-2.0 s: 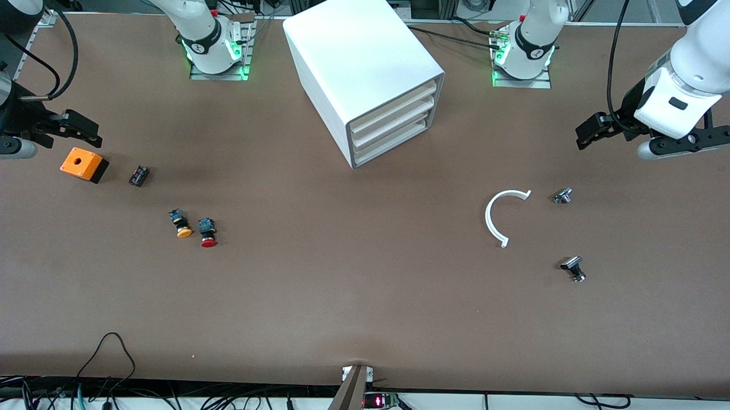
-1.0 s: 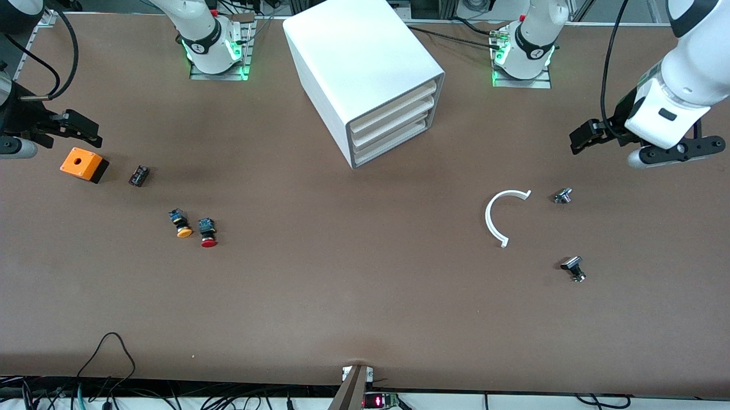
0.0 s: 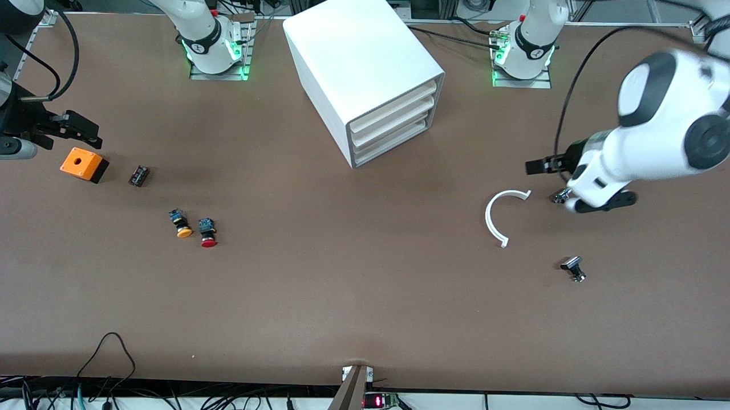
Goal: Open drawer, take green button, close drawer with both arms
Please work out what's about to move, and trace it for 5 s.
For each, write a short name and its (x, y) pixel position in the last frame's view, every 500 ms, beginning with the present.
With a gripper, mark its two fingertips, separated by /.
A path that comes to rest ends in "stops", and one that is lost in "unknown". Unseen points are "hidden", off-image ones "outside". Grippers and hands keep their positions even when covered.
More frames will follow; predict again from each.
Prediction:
white bottom drawer: (372, 118) (372, 118) (372, 118) (376, 122) (380, 126) (384, 130) (395, 141) (406, 154) (412, 161) stops
green push button: hidden hidden hidden hidden hidden (388, 134) (398, 147) (408, 162) (414, 170) stops
robot's left gripper: (527, 168)/(562, 163) (463, 173)/(488, 168) (426, 150)/(444, 149) (400, 126)/(417, 127) (399, 120)/(408, 121) (410, 138)/(415, 139) (439, 173)/(442, 174) (444, 190)/(457, 191) (502, 206)/(523, 212) (575, 175)/(611, 191) (618, 147)/(664, 161)
robot's right gripper: (53, 145)/(98, 145) (61, 159)/(105, 158) (82, 176)/(124, 174) (89, 178)/(131, 175) (122, 187)/(164, 180) (166, 195)/(206, 185) (206, 204)/(243, 190) (220, 204)/(256, 188) (275, 185)/(308, 163) (345, 183)/(369, 154) (385, 180)/(395, 149)

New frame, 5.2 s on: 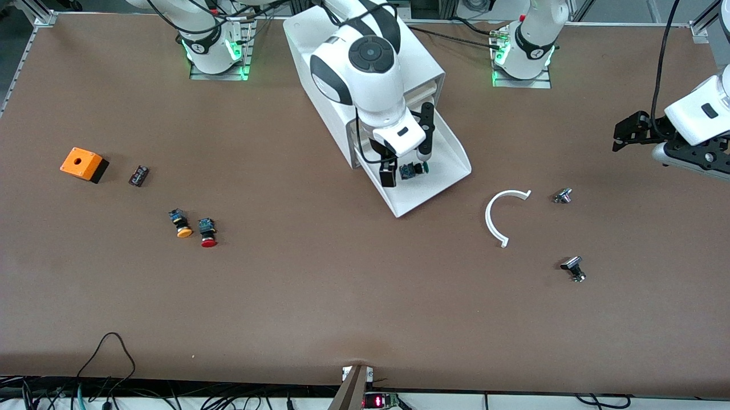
green push button: (414, 170) (414, 170) (414, 170) (414, 170) (414, 170) (414, 170) (414, 170) (411, 172) (409, 174) (378, 193) (313, 228)
robot's right gripper: (391, 185)/(394, 154) (405, 181)/(403, 152) (407, 183)/(404, 155) (407, 187)/(403, 160) (408, 189)/(403, 162) (408, 189)/(404, 163) (407, 186)/(405, 172) (411, 183)/(409, 171) (411, 180)/(411, 167) (361, 203)/(367, 189) (291, 228)/(304, 218)

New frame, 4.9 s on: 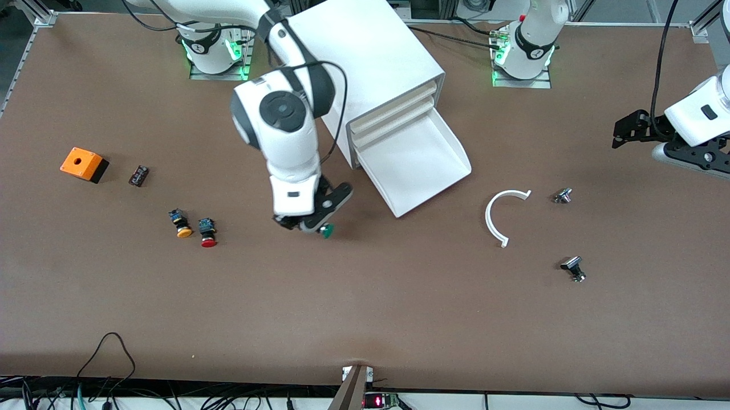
white bottom drawer: (412, 161) (412, 161) (412, 161) (412, 161) (412, 161) (412, 161) (408, 157) (394, 141) (374, 120) stops
green push button: (318, 228) (268, 232) (244, 231) (235, 229) stops
robot's left gripper: (616, 144)/(661, 157) (618, 145)/(665, 157) (604, 158)/(645, 171) (585, 185)/(619, 195) (506, 212)/(538, 208) (448, 219)/(474, 210) (436, 206)/(461, 193) (415, 182)/(439, 168) (392, 146)/(418, 135) (394, 149)/(420, 139) (473, 199)/(500, 186)
robot's right gripper: (299, 227)/(311, 216) (252, 222)/(267, 217) (225, 223)/(239, 221) (216, 219)/(232, 218) (206, 217)/(238, 218) (184, 214)/(222, 217) (138, 212)/(178, 219) (66, 172)/(111, 178) (49, 152)/(96, 152) (45, 132)/(92, 135) (46, 133)/(92, 136)

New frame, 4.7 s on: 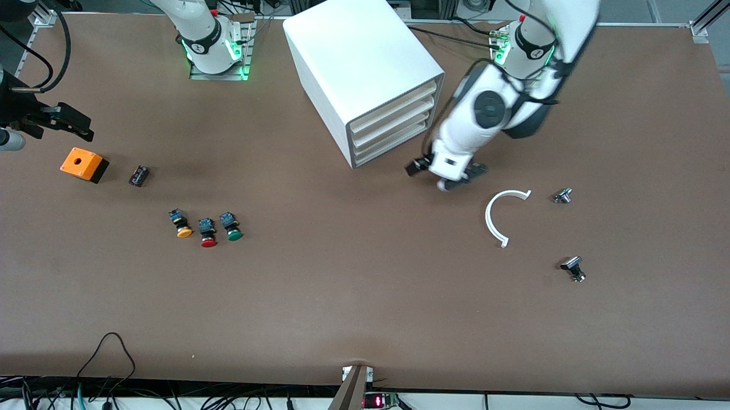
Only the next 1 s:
robot's left gripper: (411, 172)/(437, 160) (517, 189)/(549, 180) (589, 132)/(635, 128)

